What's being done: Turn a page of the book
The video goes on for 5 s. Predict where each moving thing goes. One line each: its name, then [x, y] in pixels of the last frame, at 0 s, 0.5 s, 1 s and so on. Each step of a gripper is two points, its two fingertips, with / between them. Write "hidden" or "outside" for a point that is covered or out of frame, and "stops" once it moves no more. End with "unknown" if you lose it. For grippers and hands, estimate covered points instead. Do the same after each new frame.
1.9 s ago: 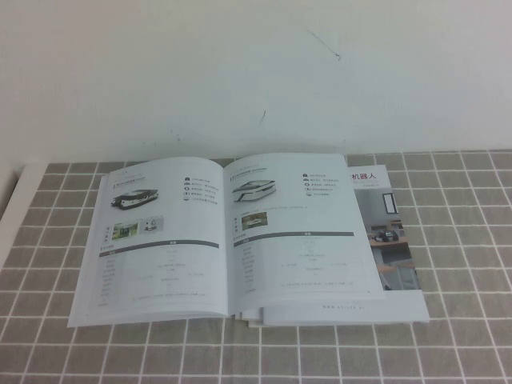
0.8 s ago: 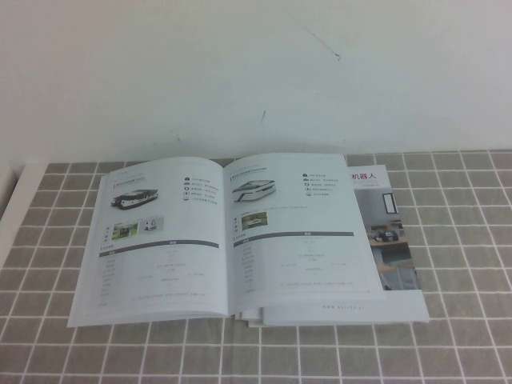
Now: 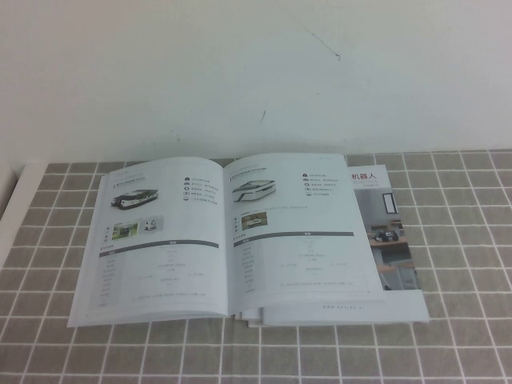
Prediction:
robot's left gripper: outside outside outside outside outside outside [121, 259]/[121, 259] [143, 271]/[143, 271] [157, 301]/[157, 301] stops
robot's right gripper: outside outside outside outside outside outside [480, 239]/[485, 237] [393, 226]/[410, 224] [361, 212]/[376, 212] [348, 254]/[363, 254] [349, 244]/[365, 243]

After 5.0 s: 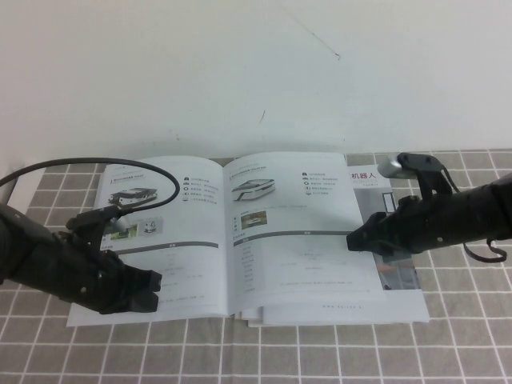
white printed book page: [298, 229] [298, 229] [298, 229] [298, 229] [297, 228] [294, 226] [296, 227] [296, 227] [291, 223] [287, 218] [277, 207]
robot's right gripper: [349, 244]/[365, 243] [351, 250]/[367, 247] [347, 249]/[363, 248] [355, 247]/[371, 245] [351, 252]/[367, 250] [334, 235]/[348, 235] [354, 240]/[369, 239] [353, 247]/[368, 246] [351, 247]/[366, 247] [339, 245]/[353, 246] [325, 225]/[337, 227]

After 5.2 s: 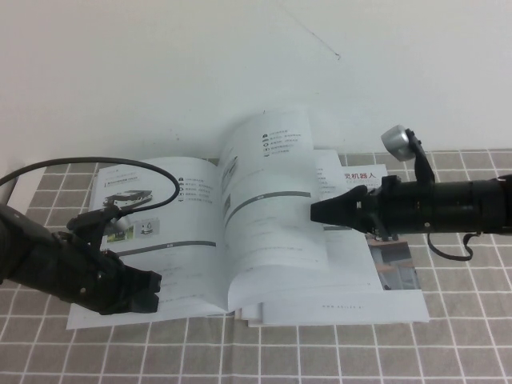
white printed book page: [272, 202] [238, 190] [210, 192] [178, 200] [155, 231] [151, 239] stops
robot's left gripper: [158, 305]/[158, 305] [159, 304]/[159, 304] [159, 193]/[159, 193] [143, 72]/[143, 72] [166, 147]/[166, 147] [174, 116]/[174, 116] [93, 106]/[93, 106] outside outside [5, 344]/[5, 344] outside
robot's right gripper: [311, 213]/[321, 215] [233, 199]/[241, 196] [201, 208]/[211, 204] [157, 259]/[167, 251] [184, 300]/[187, 293] [326, 165]/[326, 164] outside outside outside outside outside

